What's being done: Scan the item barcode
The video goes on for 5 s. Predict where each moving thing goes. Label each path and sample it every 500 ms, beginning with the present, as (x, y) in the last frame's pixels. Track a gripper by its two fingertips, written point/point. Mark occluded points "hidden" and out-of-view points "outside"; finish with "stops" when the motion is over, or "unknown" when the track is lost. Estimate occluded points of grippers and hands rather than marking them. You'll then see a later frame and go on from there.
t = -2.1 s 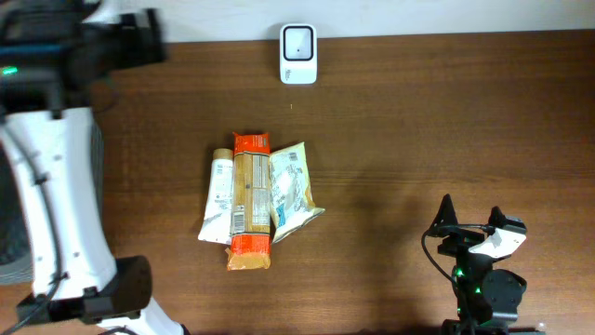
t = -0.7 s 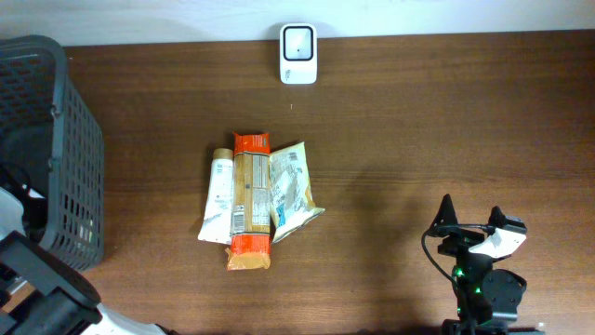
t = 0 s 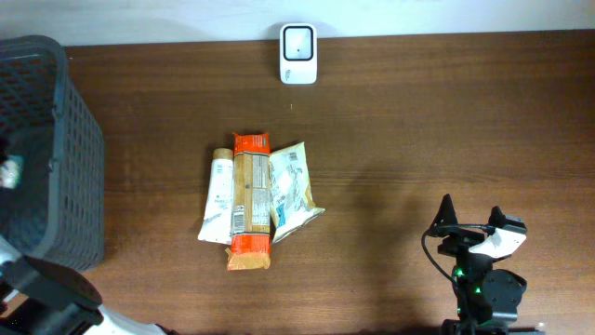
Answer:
small teal tissue pack: (9, 172) (90, 132) (192, 167) (267, 193) (267, 193) (267, 193) (267, 193) (267, 193) hidden hidden (284, 168)
robot's left gripper: (9, 160)/(9, 160) (165, 83)/(165, 83) (262, 154)/(277, 154) (196, 63)/(248, 64) (57, 73)/(115, 68) stops
robot's right gripper: (448, 196)/(492, 206) (448, 196)/(492, 206) (448, 196)/(492, 206) (448, 196)/(492, 206) (448, 196)/(492, 206) (449, 195)/(493, 206) (414, 165)/(454, 166) (286, 169)/(326, 152) (237, 198)/(261, 179) (257, 193)/(262, 188) (265, 148)/(265, 148)

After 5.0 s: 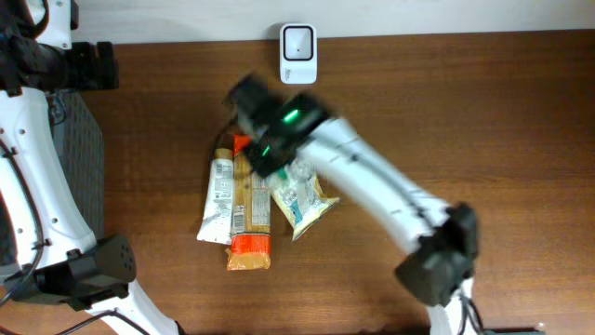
small teal tissue pack: (282, 173) (313, 122) (347, 163) (357, 165) (355, 169) (360, 150) (367, 119) (384, 84) (346, 43) hidden hidden
robot's right gripper: (263, 158)/(263, 158) (308, 96)/(308, 96) (351, 153)/(354, 154) (377, 156)/(389, 157) (362, 171)/(367, 171) (360, 176)/(363, 177) (371, 135)/(371, 135) (394, 89)/(394, 89) (347, 51)/(348, 51) (333, 13)/(333, 13) (315, 31)/(315, 30)

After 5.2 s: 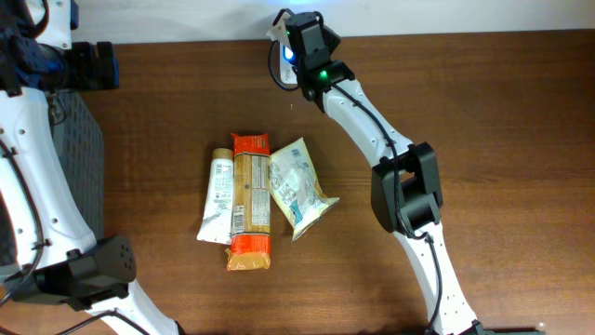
small teal tissue pack: hidden hidden (442, 130) (457, 171) stops
pale yellow snack bag: (299, 189) (299, 189) (299, 189) (300, 189) (300, 189) (316, 178) (328, 170) (322, 169) (325, 157) (336, 171) (339, 185)
robot's right gripper: (314, 31)/(314, 31) (314, 50)/(314, 50) (458, 151)/(460, 151) (387, 140)/(407, 143) (302, 188)/(302, 188) (324, 190)/(341, 190) (356, 131)/(387, 125) (333, 162)/(349, 162) (346, 153)/(346, 153) (369, 172)/(377, 170) (355, 171)/(381, 147)

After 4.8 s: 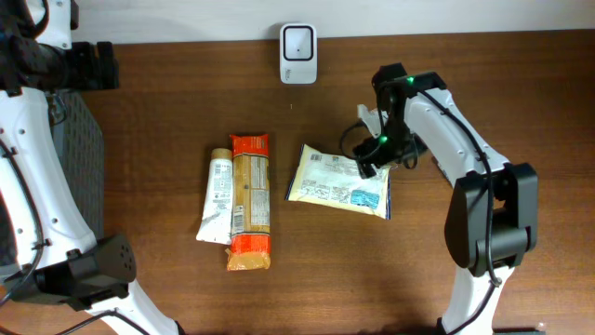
pale yellow snack bag: (340, 182) (337, 187) (344, 149) (330, 162) (322, 170) (322, 170) (320, 170) (311, 159) (317, 156) (336, 143) (346, 85)
robot's right gripper: (363, 175)/(398, 159) (346, 204)/(368, 183) (362, 161)/(362, 161) (343, 167)/(349, 157) (343, 148)/(383, 153) (344, 162)/(388, 173) (337, 186)/(374, 209) (313, 155)/(332, 168) (346, 182)/(346, 182) (347, 151)/(348, 150) (371, 113)/(371, 113)

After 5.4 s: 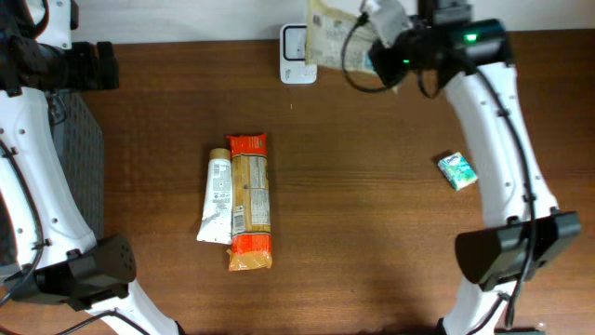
pale yellow snack bag: (353, 39) (350, 26) (340, 34) (337, 36) hidden hidden (491, 161) stops
orange spaghetti packet: (250, 201) (250, 201) (250, 201) (250, 201) (250, 201) (250, 201) (250, 201) (250, 201) (249, 203) (251, 211) (298, 201)
robot's right gripper: (372, 49)/(372, 49) (355, 19)/(355, 18) (338, 33)/(338, 33) (338, 31)/(338, 31) (457, 40)/(457, 39) (524, 154)/(525, 155) (487, 131)/(512, 141) (267, 160)/(288, 157) (253, 187)/(270, 186) (248, 194)/(249, 193) (316, 177)/(316, 176)

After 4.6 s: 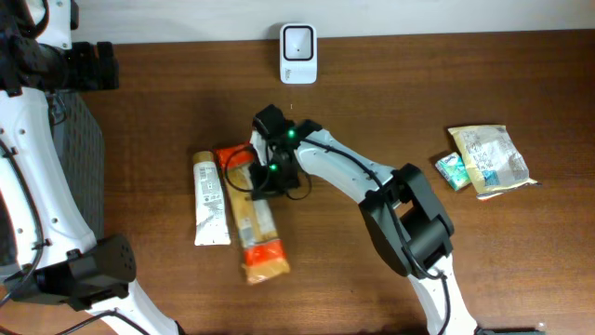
orange spaghetti packet: (252, 213) (310, 198) (312, 196) (305, 194) (295, 189) (330, 110) (395, 65) (321, 43) (277, 26) (277, 43) (271, 51)
robot's right gripper: (258, 197)/(259, 197) (294, 198)/(311, 186) (310, 219)/(336, 200) (300, 207)/(316, 196) (297, 198)/(299, 197) (322, 116)/(322, 117) (386, 74)/(386, 75) (318, 39)/(320, 37) (277, 34)/(278, 31) (285, 40)/(285, 37) (278, 48)/(279, 45)

